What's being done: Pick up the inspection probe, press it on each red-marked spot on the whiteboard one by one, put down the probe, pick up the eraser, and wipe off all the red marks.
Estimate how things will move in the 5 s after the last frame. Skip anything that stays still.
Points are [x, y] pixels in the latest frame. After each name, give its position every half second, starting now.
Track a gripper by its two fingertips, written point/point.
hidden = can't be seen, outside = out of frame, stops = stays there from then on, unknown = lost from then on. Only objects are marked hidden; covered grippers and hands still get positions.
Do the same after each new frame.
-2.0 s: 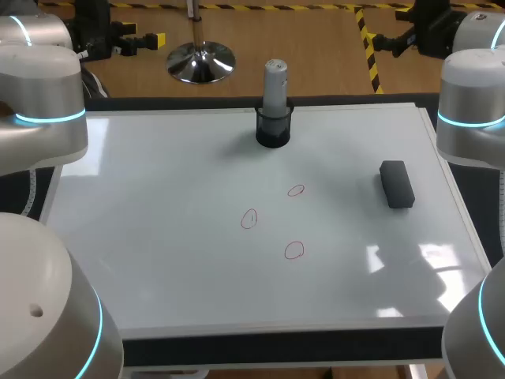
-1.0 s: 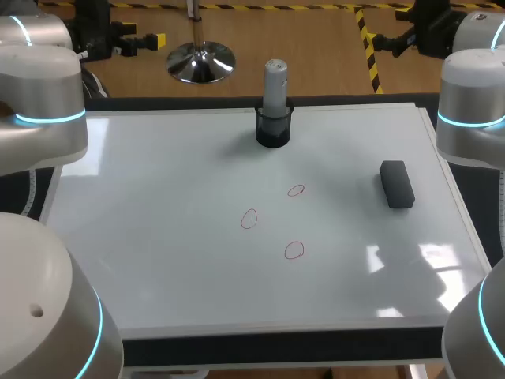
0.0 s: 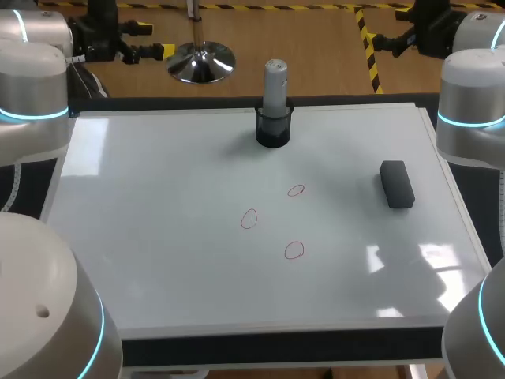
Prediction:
robot's left gripper: [153, 29]/[172, 45] [160, 30]/[171, 50] [172, 33]/[177, 56] [188, 42]/[189, 64] [204, 54]/[202, 75] [218, 63]/[213, 85] [231, 68]/[224, 89] [245, 71]/[237, 93] [258, 73]/[249, 94] [274, 74]/[264, 95] [280, 79]/[270, 100]

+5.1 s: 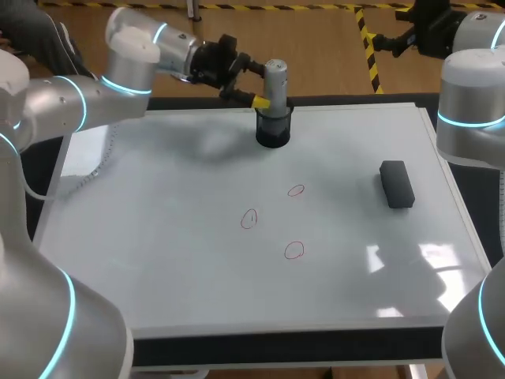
grey cylindrical inspection probe: [275, 99] [275, 99] [273, 97] [272, 94] [271, 89] [270, 83] [269, 78] [268, 73] [268, 65] [267, 57] [265, 57]
robot's left gripper: [281, 79]/[271, 101] [285, 81]/[276, 102] [284, 85]/[278, 98] [280, 83]/[274, 96] [282, 77]/[274, 89] [279, 70]/[272, 82] [281, 68]/[274, 80] [276, 60]/[271, 72] [274, 55]/[272, 68] [275, 43]/[275, 57] [272, 42]/[272, 56]

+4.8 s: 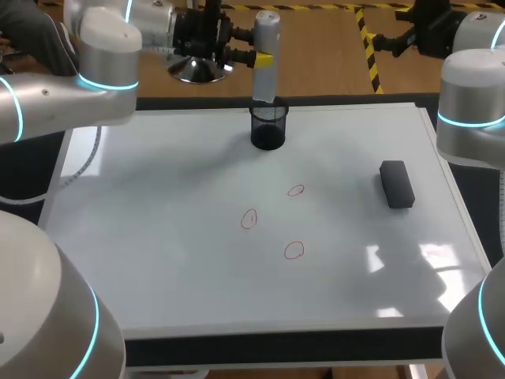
grey cylindrical inspection probe: [265, 57] [265, 57] [265, 57] [267, 62] [268, 73] [268, 88] [269, 103] [267, 117] [261, 137] [256, 146] [253, 157]
robot's left gripper: [273, 42]/[273, 56] [272, 42]/[272, 55] [272, 42]/[272, 55] [274, 46]/[274, 60] [272, 58]/[273, 73] [271, 68]/[272, 84] [276, 87]/[278, 103] [273, 101]/[275, 118] [268, 120]/[270, 138] [264, 130]/[266, 149] [258, 141]/[259, 159]

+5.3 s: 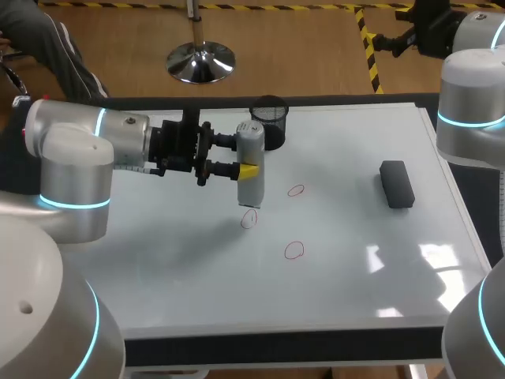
grey cylindrical inspection probe: [251, 164] [254, 171] [252, 175] [252, 181] [252, 184] [251, 186] [250, 188] stops
robot's left gripper: [258, 149]/[258, 167] [262, 156]/[262, 174] [259, 160]/[260, 178] [260, 165]/[260, 183] [258, 169]/[259, 186] [259, 172]/[260, 189] [255, 177]/[257, 194] stops

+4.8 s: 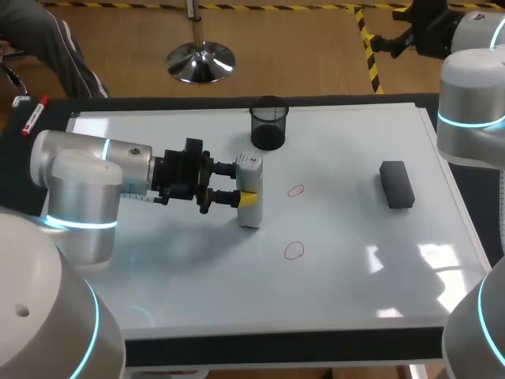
robot's right gripper: [364, 36]/[389, 16] [367, 31]/[388, 7] [376, 29]/[396, 5] [382, 33]/[408, 9] [382, 41]/[416, 18] [386, 46]/[421, 23] [385, 44]/[421, 22] [386, 45]/[422, 23] [403, 53]/[447, 39] [407, 70]/[453, 60] [406, 90]/[451, 86]

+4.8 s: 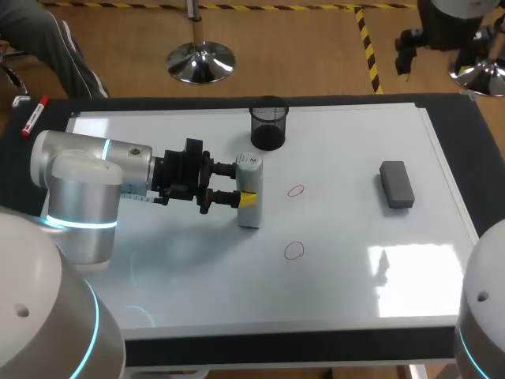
robot's right gripper: [406, 79]/[452, 74] [402, 102]/[446, 98] [396, 120]/[440, 117] [390, 141]/[432, 138] [385, 159]/[425, 158] [381, 166]/[420, 166] [380, 180]/[418, 179] [380, 187]/[416, 186] [375, 190]/[411, 189] [378, 189]/[408, 190] [384, 188]/[404, 188]

